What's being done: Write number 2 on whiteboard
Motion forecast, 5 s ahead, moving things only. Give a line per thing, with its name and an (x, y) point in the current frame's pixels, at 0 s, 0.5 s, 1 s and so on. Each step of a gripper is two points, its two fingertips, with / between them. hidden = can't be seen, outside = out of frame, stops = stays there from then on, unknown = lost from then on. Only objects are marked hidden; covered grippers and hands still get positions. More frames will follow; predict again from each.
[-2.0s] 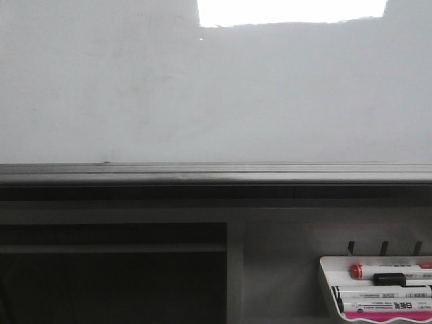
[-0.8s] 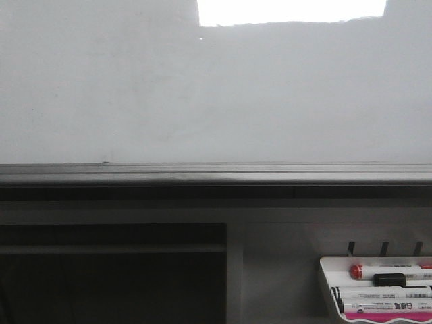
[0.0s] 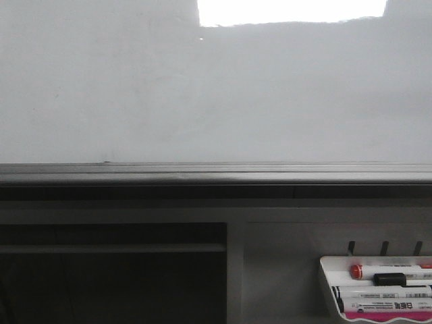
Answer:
white marker with taped red piece: hidden hidden hidden hidden hidden (42, 37) (158, 56) (169, 57) (170, 51) (170, 50) (169, 47)
left gripper: outside outside outside outside outside outside (95, 146)/(98, 119) (106, 151)/(109, 124) (111, 146)/(113, 120) (113, 144)/(115, 119) (110, 146)/(113, 113)
right gripper: outside outside outside outside outside outside (359, 63)/(357, 61) (263, 72)/(267, 57) (203, 72)/(211, 53) (195, 63)/(200, 47) (195, 61)/(198, 45)

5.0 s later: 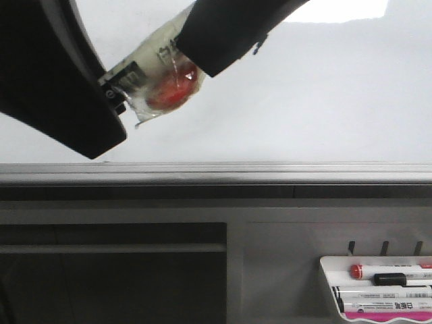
white marker with taped red piece: (169, 47) (320, 9) (330, 14) (287, 32) (239, 49) (204, 58) (224, 31) (220, 2) (235, 2) (255, 10) (259, 12)
left gripper: (110, 146)/(113, 113) outside outside outside outside outside outside outside (184, 37)/(184, 22) (225, 65)/(219, 43) (233, 73)/(226, 50)
right gripper: (195, 61)/(198, 45) outside (358, 12)/(346, 5) (316, 25)/(301, 19) (264, 41)/(246, 35) (229, 48)/(207, 42) (259, 16)/(237, 9) outside outside outside outside

